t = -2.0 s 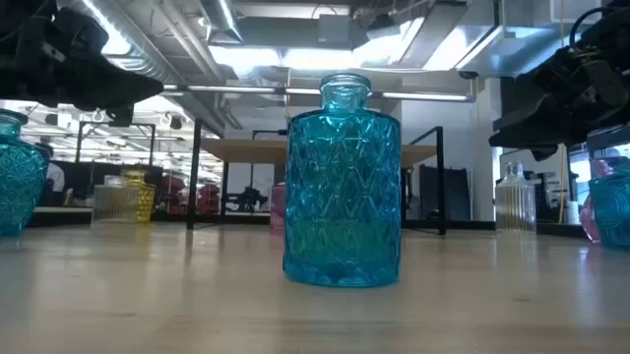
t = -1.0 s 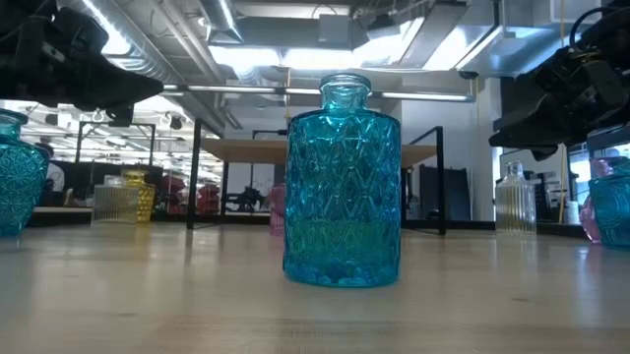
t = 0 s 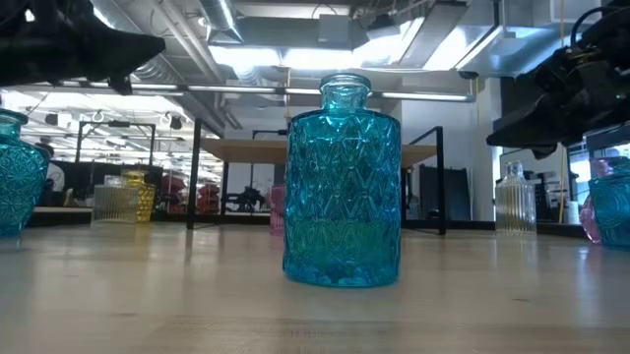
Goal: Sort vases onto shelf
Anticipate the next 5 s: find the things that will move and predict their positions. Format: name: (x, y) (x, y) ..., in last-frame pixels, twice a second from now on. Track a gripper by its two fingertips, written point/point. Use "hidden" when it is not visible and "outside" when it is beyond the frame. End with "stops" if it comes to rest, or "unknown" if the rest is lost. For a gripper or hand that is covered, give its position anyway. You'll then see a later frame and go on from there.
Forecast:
robot's left gripper: (166, 45)/(166, 44) (169, 31)/(168, 30) (206, 35)/(206, 34) (253, 36)/(253, 36) (268, 14)/(268, 14) (268, 21)/(267, 15) (288, 69)/(291, 59) (299, 129)/(302, 127) (303, 160)/(305, 158) (297, 171)/(300, 169) (298, 181)/(300, 180)
robot's right gripper: (495, 144)/(495, 144) (483, 98)/(483, 98) (453, 79)/(453, 79) (409, 46)/(409, 46) (408, 39)/(408, 39) (409, 27)/(409, 27) (409, 30)/(407, 37) (406, 37)/(408, 41) stops

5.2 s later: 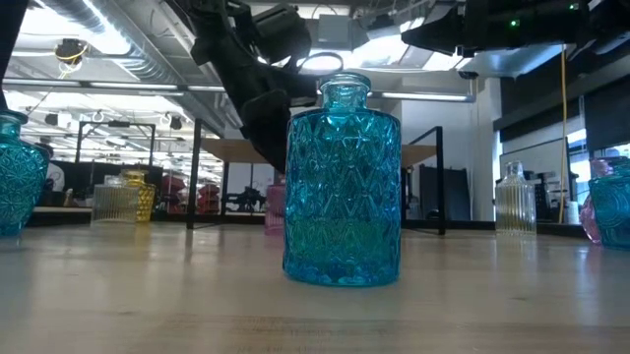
pink ribbed square vase: (287, 206) (287, 206) (286, 206) (284, 182) (281, 122) (277, 79) (267, 97) (257, 116) (251, 129) (246, 132) (246, 133)
robot's left gripper: (296, 182)/(297, 181) (295, 183)/(296, 182) (293, 185)/(294, 185) (291, 174)/(292, 173) (291, 101)/(291, 100) (269, 42)/(269, 40) (249, 62)/(250, 62) (261, 97)/(262, 97) (252, 117)/(253, 117) stops

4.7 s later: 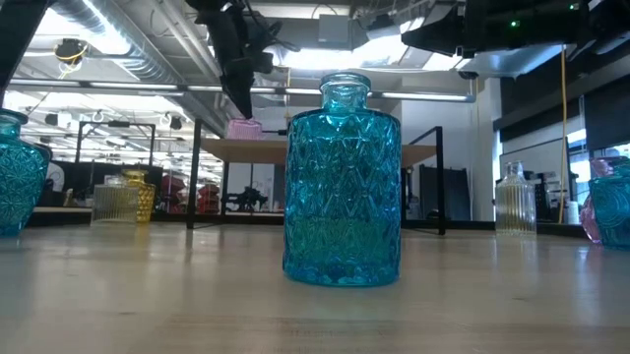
robot's left gripper: (249, 118)/(250, 117) (252, 117)/(253, 116) (255, 88)/(257, 88) (234, 37)/(236, 33) (233, 6)/outside (260, 54)/(260, 49) (249, 76)/(246, 68) (253, 69)/(250, 61) stops
robot's right gripper: (406, 37)/(408, 40) (406, 37)/(408, 40) (406, 37)/(408, 40) (406, 39)/(408, 42) (406, 33)/(408, 37) (415, 61)/(415, 67) (508, 68)/(510, 78) (551, 105)/(558, 106) (580, 125)/(589, 123) (609, 158)/(618, 156) (615, 173)/(619, 171)

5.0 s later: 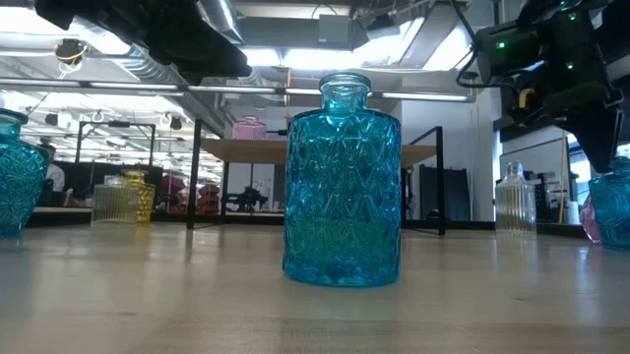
pink teardrop vase: (602, 204) (593, 206) (505, 172) (437, 154) (397, 184) (397, 200) stops
robot's left gripper: (252, 71)/(249, 63) (252, 72)/(249, 63) (252, 72)/(249, 64) (252, 72)/(249, 64) (252, 72)/(249, 65) (252, 72)/(249, 65) (252, 72)/(249, 65) (252, 72)/(249, 65) (264, 58)/(263, 51) (283, 46)/(283, 31) (336, 82)/(344, 72)
robot's right gripper: (615, 173)/(619, 171) (604, 173)/(604, 173) (520, 140)/(520, 140) (456, 118)/(456, 118) (407, 142)/(407, 142) (404, 158)/(403, 158) (396, 156)/(388, 156) (409, 95)/(400, 101) (441, 82)/(430, 89) (435, 90)/(424, 94) (429, 81)/(418, 85)

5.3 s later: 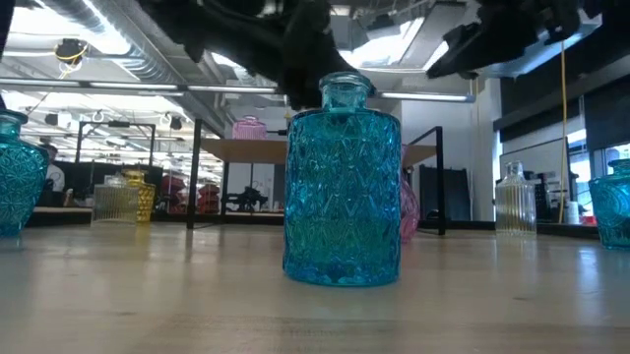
pink teardrop vase: (396, 199) (397, 199) (398, 200) (400, 201) (400, 201) (388, 161) (339, 92) (290, 79) (254, 107) (247, 118) (246, 124)
robot's left gripper: (368, 106)/(377, 93) (389, 132)/(400, 122) (392, 146)/(403, 139) (398, 155)/(410, 148) (398, 159)/(407, 154) (395, 132)/(403, 125) (343, 44)/(348, 33) (280, 43)/(286, 37) (254, 81)/(263, 80) (251, 91)/(259, 89) (247, 104)/(256, 103)
robot's right gripper: (447, 69)/(435, 73) (460, 51)/(449, 57) (455, 49)/(444, 55) (452, 54)/(442, 59) stops

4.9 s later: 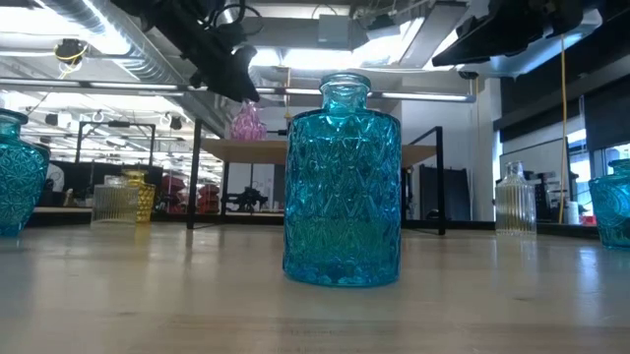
robot's left gripper: (247, 104)/(256, 103) (247, 105)/(257, 104) (248, 106)/(258, 104) (247, 104)/(258, 103) (246, 105)/(257, 103) (247, 93)/(263, 90) (261, 53)/(273, 42) (285, 43)/(289, 26) (302, 78)/(305, 64) (308, 87)/(311, 76) (307, 95)/(307, 82)
robot's right gripper: (450, 57)/(440, 62) (444, 69)/(435, 72) (440, 69)/(432, 72) (440, 70)/(432, 72) (440, 69)/(432, 72) (440, 69)/(432, 72) (440, 69)/(432, 73) (440, 46)/(430, 55) (479, 53)/(465, 68) (597, 7)/(572, 33) outside

